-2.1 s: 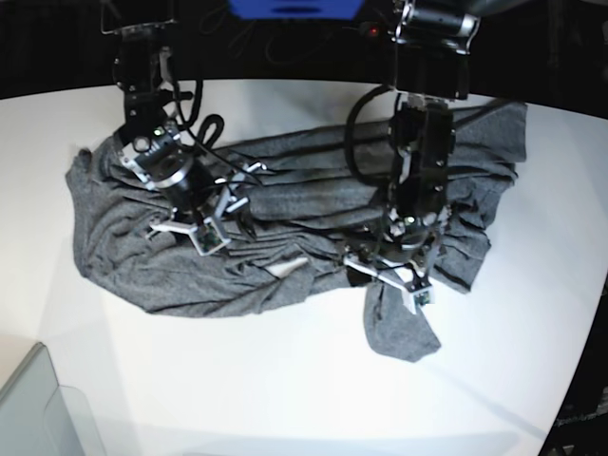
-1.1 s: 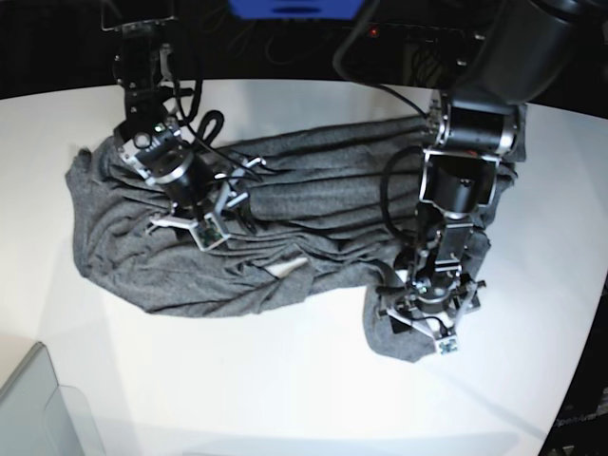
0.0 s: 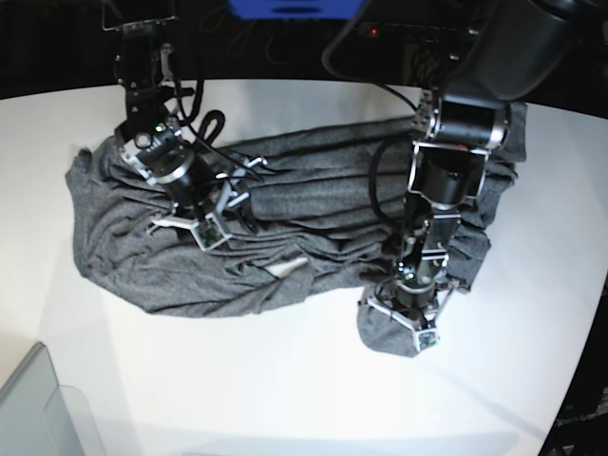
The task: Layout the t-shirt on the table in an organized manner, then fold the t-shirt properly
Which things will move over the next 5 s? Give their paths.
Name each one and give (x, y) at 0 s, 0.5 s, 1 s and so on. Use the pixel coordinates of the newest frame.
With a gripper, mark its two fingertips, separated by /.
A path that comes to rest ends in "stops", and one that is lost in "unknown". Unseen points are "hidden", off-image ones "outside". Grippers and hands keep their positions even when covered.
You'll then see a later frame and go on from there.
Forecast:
grey long-sleeved t-shirt: (295, 218) (295, 215) (296, 213) (297, 212) (297, 212) (297, 212) (297, 212) (297, 212) (290, 223) (286, 229) (286, 229)
robot's left gripper: (405, 314)/(403, 314) (403, 351)/(402, 352) (471, 334)/(470, 335) (497, 327)/(496, 328) (474, 344)/(473, 345) (491, 339)/(481, 349) (524, 276)/(498, 298) (512, 254)/(482, 276) (463, 218)/(432, 234) (465, 229)/(434, 246) (427, 291)/(394, 306)
robot's right gripper: (252, 229)/(229, 243) (251, 233)/(228, 246) (252, 236)/(229, 250) (253, 237)/(230, 250) (254, 231)/(231, 245) (254, 231)/(231, 244) (261, 241)/(239, 254) (246, 281)/(220, 294) (182, 313)/(155, 316) (168, 322)/(140, 323) (174, 282)/(144, 286)

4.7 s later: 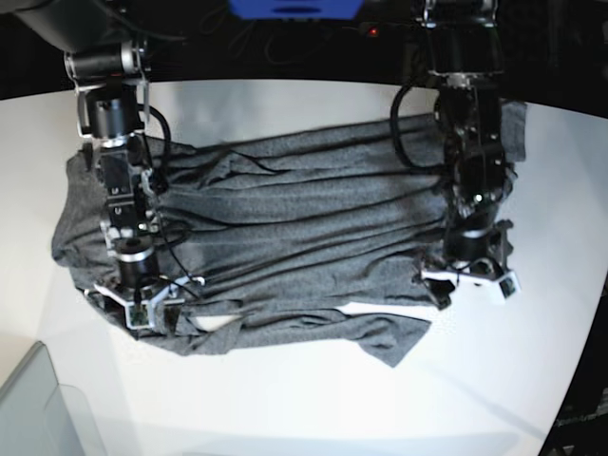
grey long-sleeved t-shirt: (286, 229) (286, 230) (288, 232) (291, 234) (292, 235) (297, 235) (303, 237) (304, 239) (303, 239) (305, 239) (308, 239)
robot's left gripper: (471, 281)/(439, 299) (428, 298)/(395, 310) (475, 314)/(444, 327) (472, 328)/(440, 342) (445, 283)/(415, 293) (451, 285)/(451, 285) (490, 298)/(490, 298) (486, 319)/(485, 319) (479, 211)/(478, 211) (508, 215)/(507, 215) (515, 247)/(515, 247)
robot's right gripper: (170, 332)/(140, 334) (152, 271)/(122, 273) (133, 237)/(105, 237) (115, 265)/(85, 264) (150, 302)/(148, 303) (154, 300)/(153, 300) (158, 293)/(157, 293) (140, 328)/(139, 328) (188, 338)/(187, 338) (146, 328)/(144, 327) (117, 351)/(116, 350)

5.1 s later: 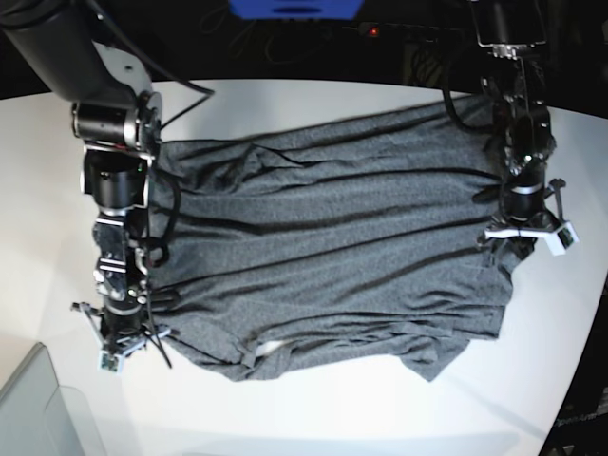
grey long-sleeved t-shirt: (309, 238) (306, 238) (303, 239) (295, 239) (292, 239) (290, 239) (290, 239) (288, 233) (286, 226) stops
robot's left gripper: (519, 256)/(519, 256) (510, 221)/(510, 221) (516, 249)/(516, 249) (480, 332)/(480, 332) (451, 326)/(451, 326) (495, 338)/(495, 338) (466, 322)/(466, 322) (456, 260)/(456, 260) (469, 252)/(469, 252) (466, 261)/(466, 261) (468, 276)/(468, 277)
robot's right gripper: (125, 353)/(124, 352) (199, 326)/(198, 326) (151, 320)/(150, 320) (142, 338)/(140, 338) (129, 307)/(128, 307) (124, 233)/(122, 232) (165, 185)/(163, 185) (165, 144)/(163, 143) (147, 121)/(146, 121) (131, 112)/(129, 112) (119, 135)/(117, 135)

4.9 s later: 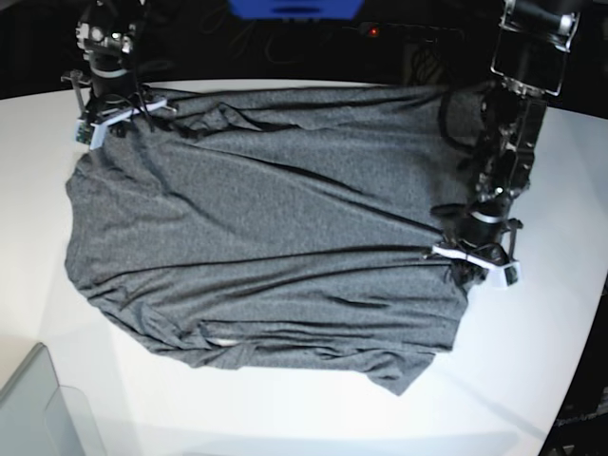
robot's left gripper: (456, 282)/(456, 282) (526, 181)/(513, 187) (513, 112)/(480, 120) (535, 98)/(493, 111) (517, 96)/(474, 105) (501, 102)/(491, 104) (490, 116)/(487, 117) (488, 122)/(486, 122) (489, 122)/(486, 123) (488, 127)/(485, 127) (503, 139)/(500, 140)
robot's right gripper: (122, 130)/(121, 129) (151, 144)/(149, 144) (161, 148)/(146, 147) (155, 147)/(132, 144) (156, 148)/(133, 145) (155, 148)/(132, 145) (156, 150)/(133, 147) (171, 115)/(134, 111) (177, 102)/(142, 98) (161, 101)/(160, 101) (130, 120)/(129, 120)

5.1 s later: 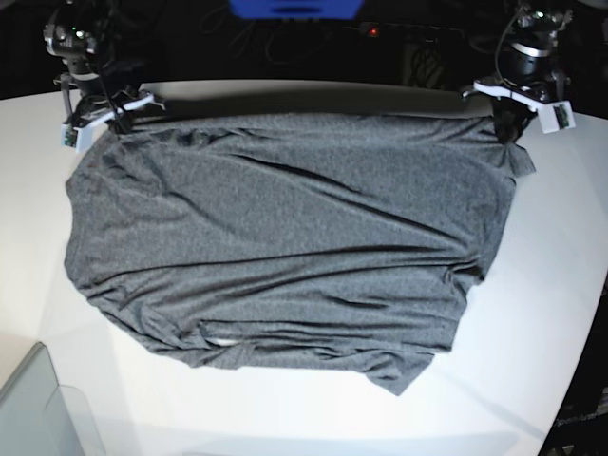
robot's left gripper: (503, 140)/(500, 141) (506, 163)/(503, 164) (495, 175)/(492, 176) (524, 177)/(522, 178) (521, 176)/(519, 177) (508, 146)/(506, 148) (546, 141)/(545, 142) (524, 186)/(523, 187) (516, 174)/(515, 175) (505, 169)/(498, 177) (513, 158)/(492, 178)
robot's right gripper: (125, 126)/(124, 126) (126, 152)/(125, 151) (138, 193)/(137, 192) (142, 217)/(141, 217) (142, 220)/(141, 220) (140, 217)/(139, 217) (138, 218)/(137, 218) (137, 218)/(136, 218) (140, 206)/(139, 205) (143, 185)/(142, 185) (142, 177)/(136, 176)

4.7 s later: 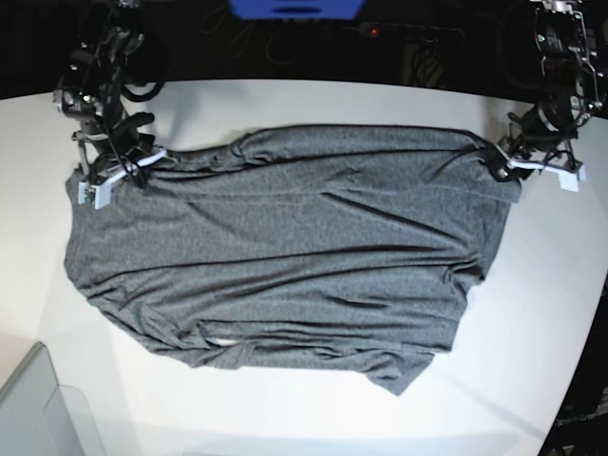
grey long-sleeved t-shirt: (285, 241) (285, 241) (285, 241) (285, 241) (285, 241) (284, 241) (282, 239) (279, 234) (276, 231) (275, 233) (275, 237)
robot's left gripper: (508, 166)/(495, 179) (519, 166)/(496, 187) (525, 151)/(504, 174) (519, 157)/(498, 175) (494, 166)/(492, 167) (494, 166)/(492, 167) (513, 177)/(511, 178) (523, 173)/(521, 174) (521, 159)/(519, 160) (519, 155)/(517, 156) (522, 185)/(520, 187)
robot's right gripper: (145, 179)/(144, 178) (142, 184)/(127, 180) (145, 171)/(112, 161) (178, 152)/(144, 146) (225, 153)/(190, 149) (236, 162)/(203, 157) (215, 146)/(212, 146) (214, 126)/(211, 126) (200, 118)/(197, 117) (195, 108)/(192, 107) (195, 130)/(192, 130)

